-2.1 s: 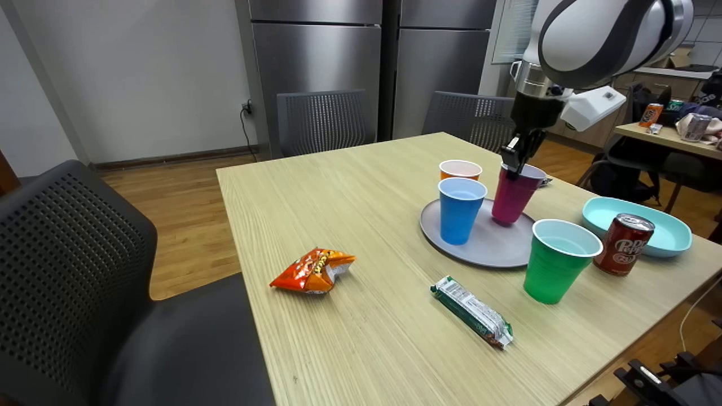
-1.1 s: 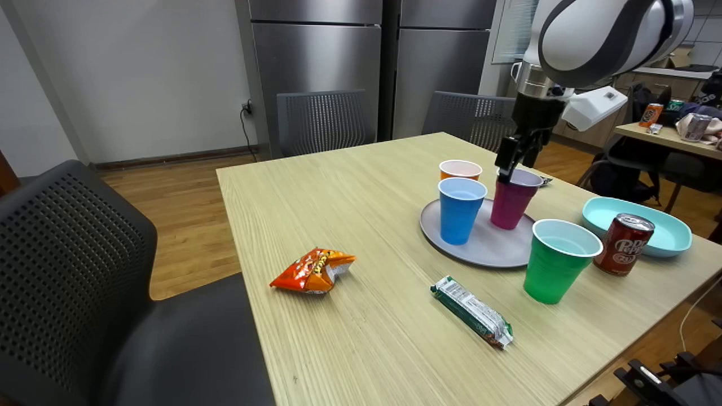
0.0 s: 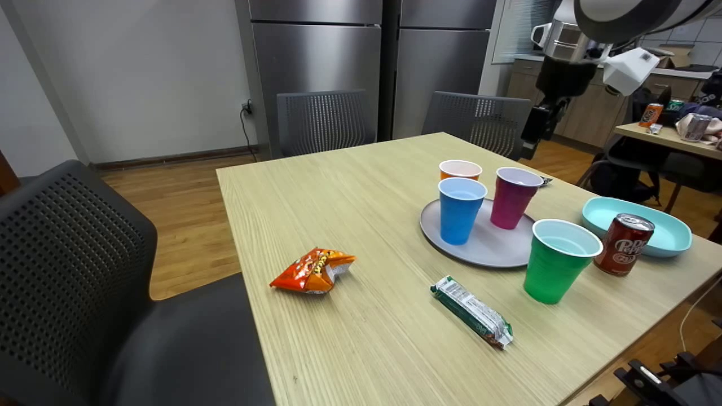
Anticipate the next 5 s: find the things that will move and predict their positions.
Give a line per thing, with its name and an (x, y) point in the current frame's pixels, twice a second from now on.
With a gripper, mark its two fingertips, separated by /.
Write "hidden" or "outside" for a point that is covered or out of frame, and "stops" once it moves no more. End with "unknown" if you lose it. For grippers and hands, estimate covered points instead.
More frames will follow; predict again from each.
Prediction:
gripper: (542, 139)/(527, 158) (539, 141)/(525, 160) (531, 152)/(524, 174) (541, 168)/(550, 194) (546, 183)/(566, 211) (551, 190)/(575, 218) (546, 199)/(569, 227) (535, 209)/(557, 237) (530, 219)/(551, 246) (533, 230)/(540, 241) (533, 234)/(534, 236)

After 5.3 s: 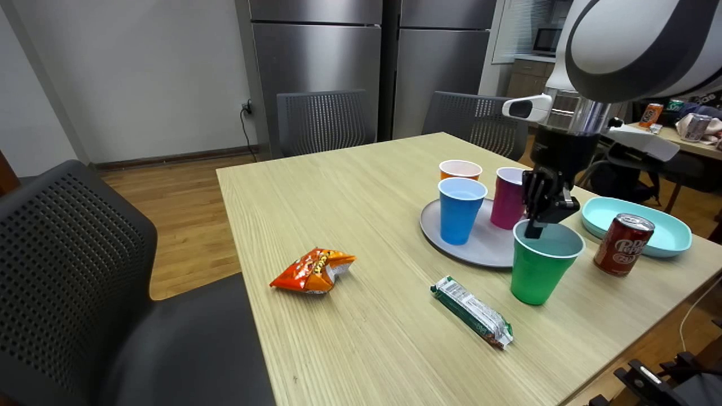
green plastic cup: (541, 261) (538, 243) (532, 218) (527, 210) (525, 212) (525, 217) (523, 220) (520, 222) stops
gripper: (530, 235)/(531, 236) (527, 219)/(528, 220) (523, 193)/(524, 194) (519, 187)/(520, 188) (516, 191)/(517, 192) (516, 196)/(517, 197) (516, 200)/(517, 201) (515, 200)/(516, 201) (510, 195)/(522, 206) (507, 185)/(530, 205) (504, 176)/(529, 196)

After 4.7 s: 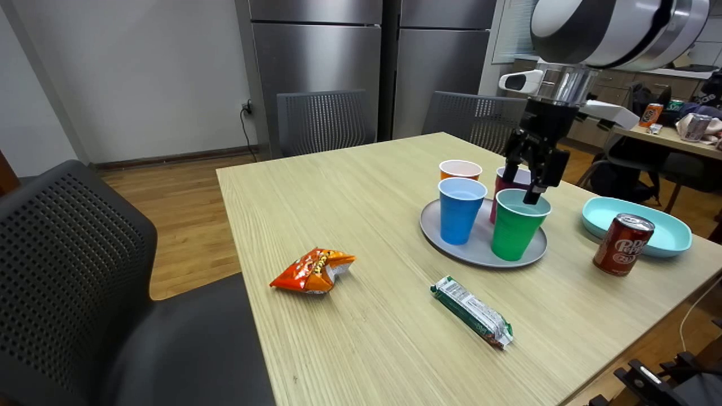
gripper: (506, 183)/(530, 203) (504, 172)/(529, 191) (515, 153)/(534, 172) (545, 124)/(548, 140) (569, 120)/(555, 134) (569, 122)/(554, 135) (569, 131)/(544, 141) (568, 141)/(533, 146) (559, 153)/(521, 153) (552, 165)/(514, 162) (551, 179)/(515, 174)

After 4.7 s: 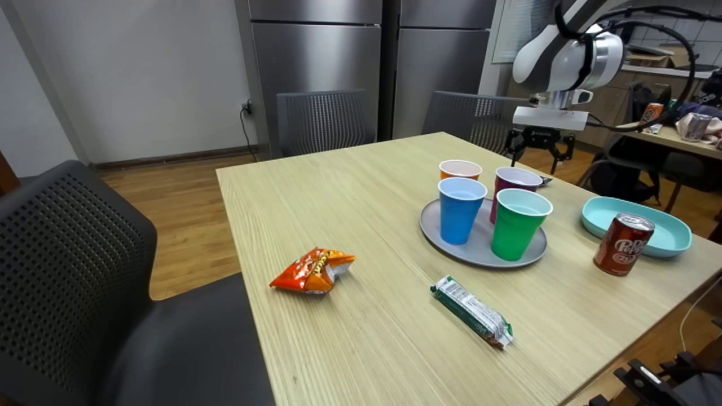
gripper: (551, 172)/(515, 167) (550, 183)/(515, 178) (548, 186)/(513, 181) (547, 189)/(514, 183) (536, 190)/(522, 188) (533, 187)/(522, 185) (532, 169)/(526, 168) (537, 162)/(536, 162) (542, 167)/(527, 165) (550, 165)/(516, 160) (549, 173)/(514, 166)

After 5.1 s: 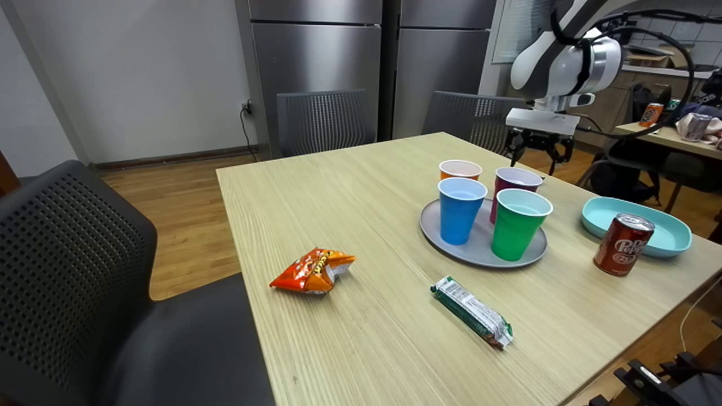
gripper: (550, 173)/(515, 167) (558, 181)/(522, 174) (556, 187)/(521, 180) (556, 187)/(521, 181) (552, 189)/(517, 183) (546, 190)/(512, 185) (544, 191)/(511, 186) (534, 191)/(519, 189) (532, 190)/(525, 189) (538, 183)/(530, 182) (546, 184)/(538, 183)

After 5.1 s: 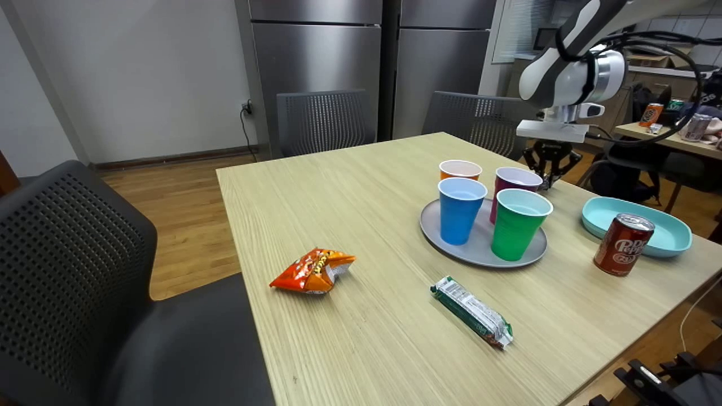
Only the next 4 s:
dark silver-wrapped snack bar: (545, 183) (560, 187) (583, 188) (607, 191) (634, 201) (645, 210) (651, 214) (655, 228) (656, 230)
gripper: (550, 187)/(542, 185) (565, 192)/(556, 190) (587, 193)/(578, 191) (613, 195)/(602, 193) (639, 205)/(628, 204) (649, 216)/(637, 214) (656, 222)/(644, 220) (667, 223)/(641, 220) (676, 207)/(622, 201)

